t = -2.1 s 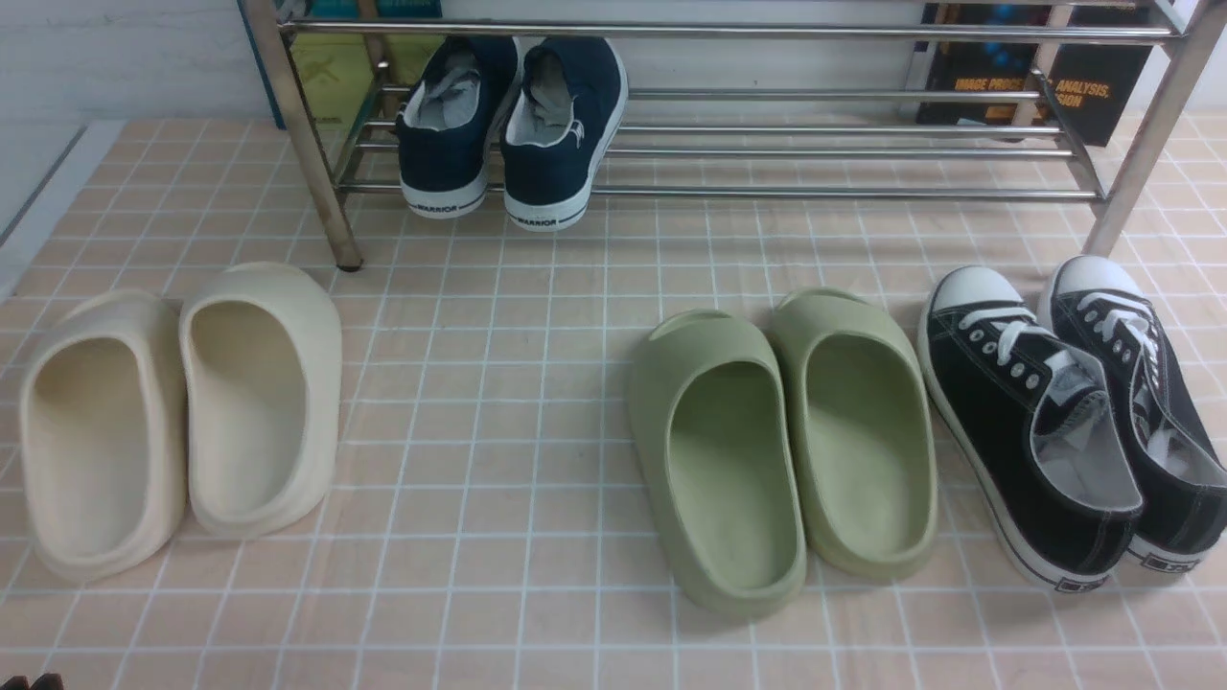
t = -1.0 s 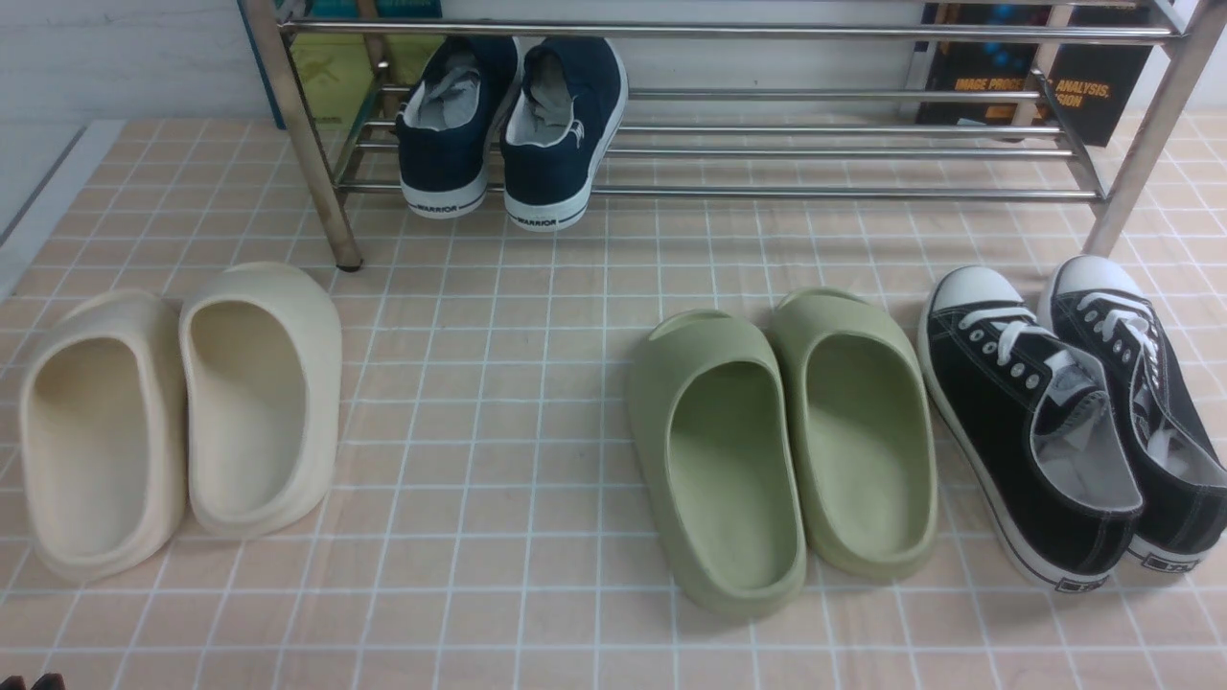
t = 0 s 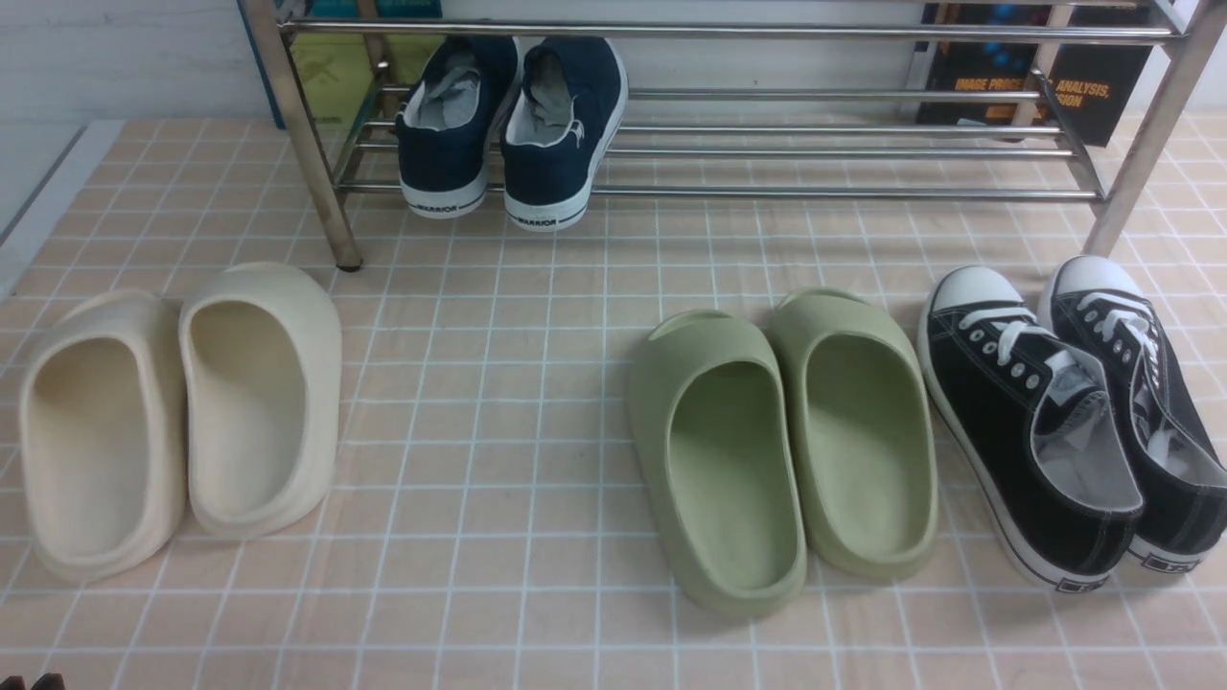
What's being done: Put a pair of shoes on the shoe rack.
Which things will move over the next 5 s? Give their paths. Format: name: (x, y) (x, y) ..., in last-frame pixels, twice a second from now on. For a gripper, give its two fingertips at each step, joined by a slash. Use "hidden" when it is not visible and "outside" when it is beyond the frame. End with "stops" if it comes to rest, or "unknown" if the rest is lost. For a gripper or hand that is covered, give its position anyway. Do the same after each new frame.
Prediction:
black canvas sneaker: (1030, 427) (1030, 427) (1030, 427) (1030, 427) (1030, 427) (1024, 412) (996, 332) (968, 253) (930, 173) (879, 128) (867, 136)
robot's right gripper: outside outside outside outside (1201, 457)/(1203, 456) (1017, 518)/(1080, 495) (1038, 517)/(1042, 515) (1021, 353)/(1024, 352) (915, 232)/(918, 231) (856, 168)/(863, 165) (876, 145)/(932, 122)

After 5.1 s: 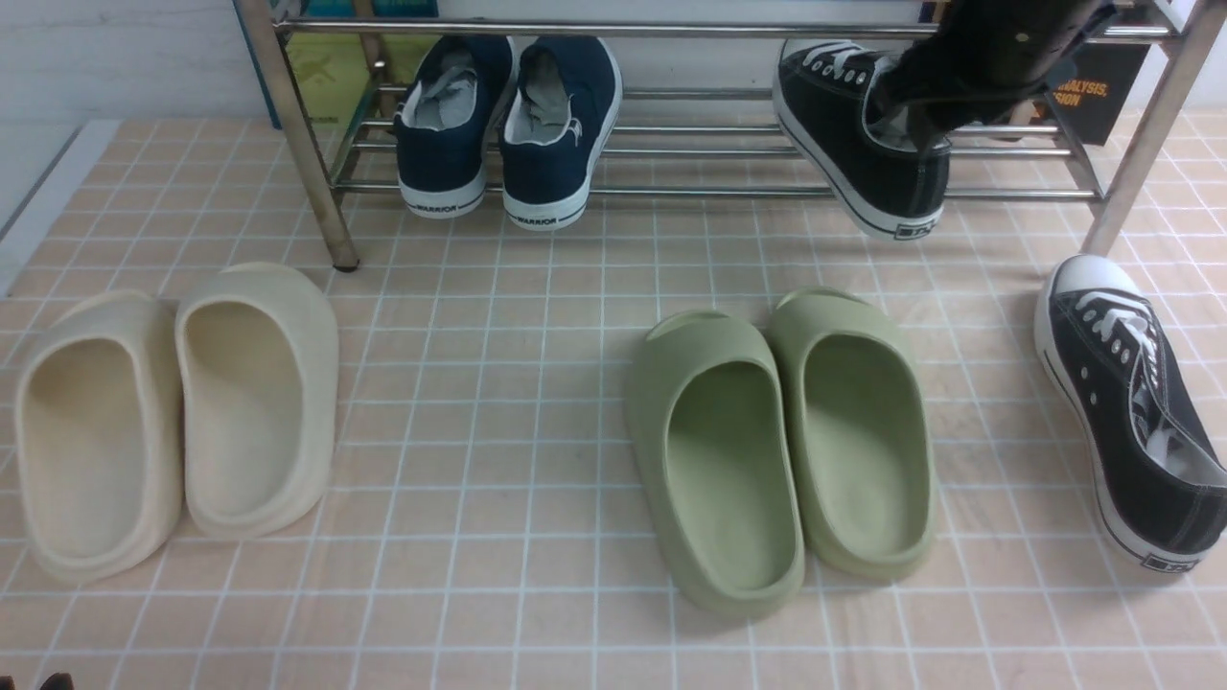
black canvas sneaker: (1135, 412) (1135, 412) (1135, 412) (1129, 396) (1100, 318) (1055, 223) (997, 147) (973, 136) (970, 132) (964, 133) (960, 136)
robot's right gripper: (902, 143)/(961, 120) (1043, 360)/(1111, 342) (1122, 486)/(1197, 472) (1138, 498)/(1143, 497) (1112, 357)/(1115, 356) (1049, 252)/(1053, 251) (989, 193)/(992, 191) (953, 183)/(955, 181) (959, 176)/(961, 174) (938, 156)/(961, 132) (1073, 91)/(1102, 76)

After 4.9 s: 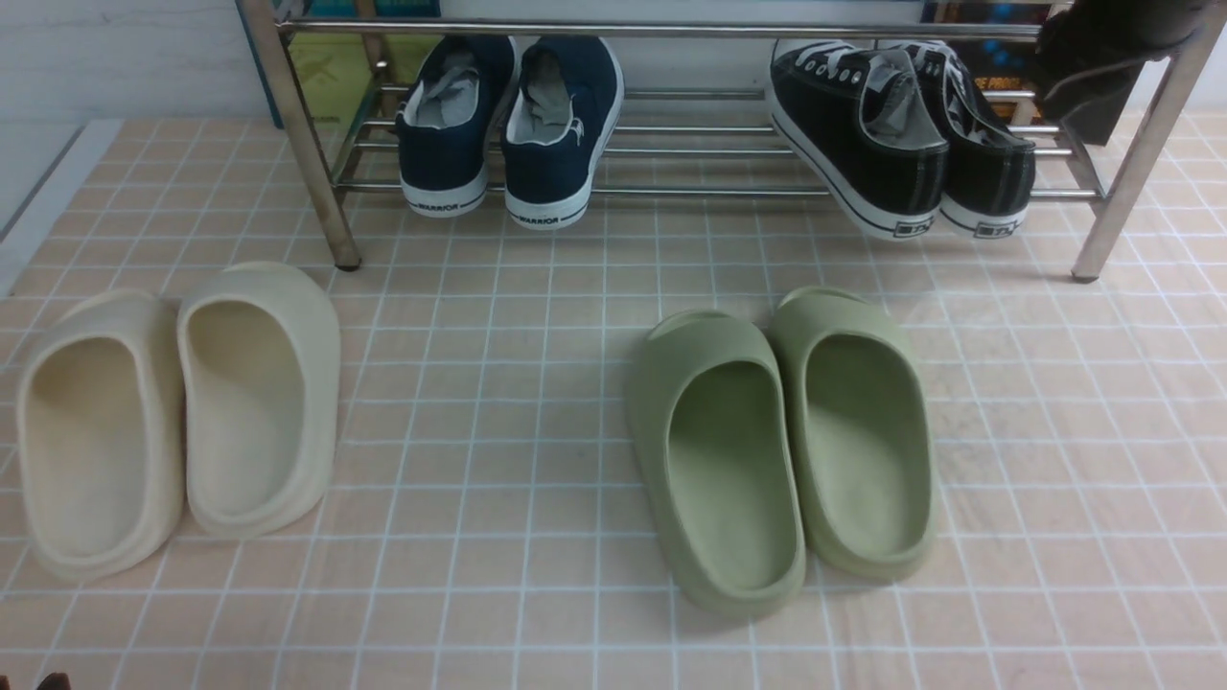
robot's right gripper: (1037, 113)/(1079, 85) outside outside outside outside outside outside stops

